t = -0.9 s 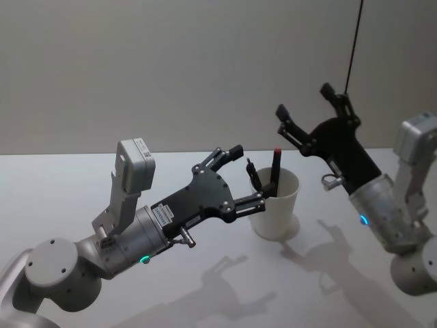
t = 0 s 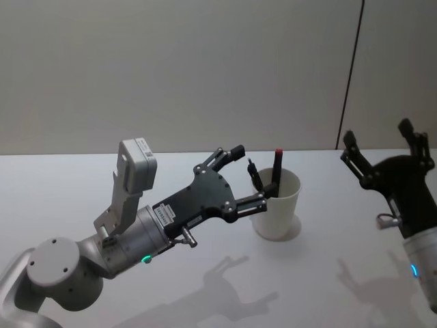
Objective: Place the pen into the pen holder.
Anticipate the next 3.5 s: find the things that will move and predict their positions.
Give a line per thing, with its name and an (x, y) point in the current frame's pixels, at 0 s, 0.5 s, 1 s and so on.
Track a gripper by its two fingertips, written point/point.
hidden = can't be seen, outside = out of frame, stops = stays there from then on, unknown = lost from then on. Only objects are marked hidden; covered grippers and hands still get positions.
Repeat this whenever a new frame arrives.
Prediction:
robot's left gripper: (242, 152)/(273, 188) (242, 152)/(273, 188) (234, 151)/(267, 184) (221, 152)/(258, 181) (206, 155)/(245, 181) (188, 157)/(231, 180) (180, 158)/(223, 180) (180, 158)/(223, 180)
robot's right gripper: (347, 135)/(400, 123) (358, 143)/(413, 133) (350, 158)/(402, 146) (339, 184)/(386, 170) (335, 195)/(381, 181) stops

